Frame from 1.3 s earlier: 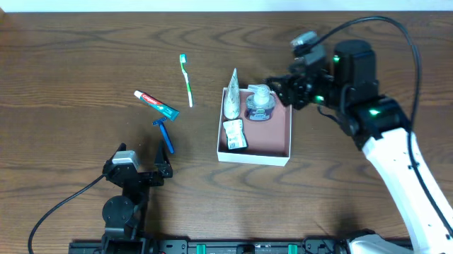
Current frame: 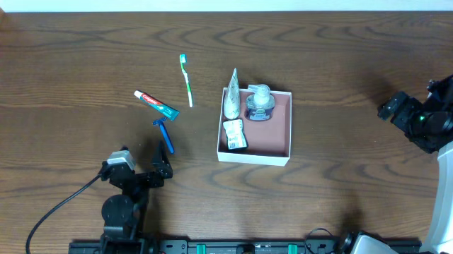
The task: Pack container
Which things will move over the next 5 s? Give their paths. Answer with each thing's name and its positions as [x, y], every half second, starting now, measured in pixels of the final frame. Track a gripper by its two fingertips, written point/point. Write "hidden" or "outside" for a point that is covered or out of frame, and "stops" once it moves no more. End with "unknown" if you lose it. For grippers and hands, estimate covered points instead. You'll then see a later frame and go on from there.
Colgate toothpaste tube: [157, 105] [157, 105] [157, 105] [157, 105] [157, 105] [157, 105] [153, 109] [150, 113] [151, 103] [154, 87] [243, 120]
blue disposable razor: [164, 134] [164, 134] [164, 134] [164, 134] [164, 134] [164, 134] [160, 138] [157, 141] stops
left gripper: [125, 146]/[161, 141] [131, 135]/[166, 123] [138, 124]/[172, 105] [143, 116]/[174, 91] [139, 121]/[166, 94] [138, 123]/[164, 95] [143, 117]/[159, 103] [145, 113]/[155, 108] [146, 105]/[156, 99] [149, 90]/[159, 85] [238, 119]/[250, 124]

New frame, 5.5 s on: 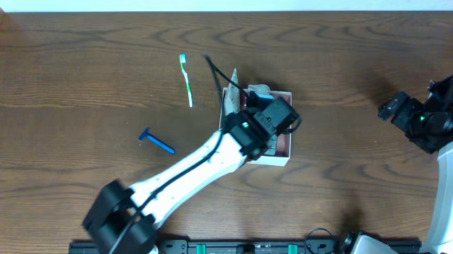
left gripper: [260, 133]/[269, 140] [260, 134]/[269, 142] [257, 132]/[270, 143] [242, 124]/[259, 139] [175, 107]/[197, 117] [148, 111]/[170, 105] [161, 97]/[182, 95] [178, 98]/[196, 97] [184, 98]/[190, 97] [177, 98]/[183, 97] [179, 105]/[185, 105]

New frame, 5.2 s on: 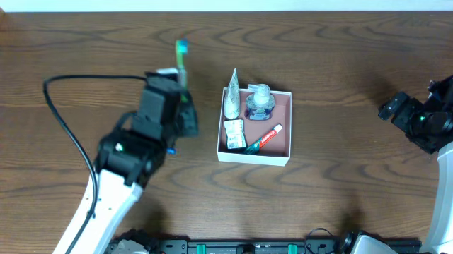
green and white toothbrush: [183, 78] [244, 107] [257, 118] [265, 122] [271, 119] [276, 127] stops
left gripper: [183, 110]/[188, 110] [234, 139]/[240, 141] [250, 143]/[256, 145] [260, 145]/[266, 146] [265, 143]/[271, 144] [263, 142]/[277, 144] [249, 137]/[266, 142] [190, 127]/[209, 134] [148, 147]/[170, 127] [154, 151]/[173, 131] [157, 150]/[171, 137]

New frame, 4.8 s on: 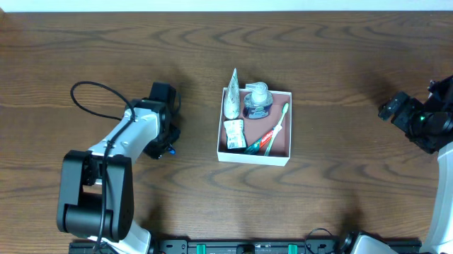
blue disposable razor: [156, 141] [157, 140] [164, 124] [209, 114] [269, 112] hidden hidden hidden [275, 136] stops
left gripper: [155, 152]/[174, 134] [161, 147]/[166, 142] [167, 130]/[172, 125] [209, 123]/[215, 121] [265, 123]/[271, 124] [273, 131]/[279, 131] [267, 139]/[276, 138] [233, 136]/[257, 141] [193, 136]/[233, 146] [153, 146]/[203, 149] [138, 149]/[188, 147]

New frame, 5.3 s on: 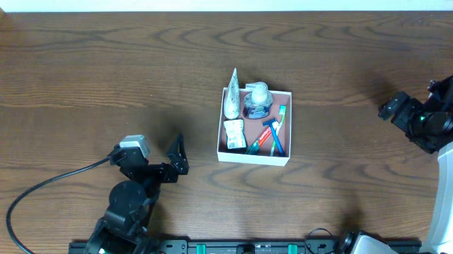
left gripper: [133, 140]/[180, 133] [130, 141]/[167, 137] [126, 144]/[162, 139] stops
right gripper: [382, 117]/[379, 109] [382, 117]/[379, 109] [382, 117]/[379, 109] [382, 117]/[379, 109] [379, 116]/[384, 107] [365, 109]/[406, 100] [351, 124]/[398, 128] [334, 138]/[379, 135] [330, 141]/[375, 137] stops

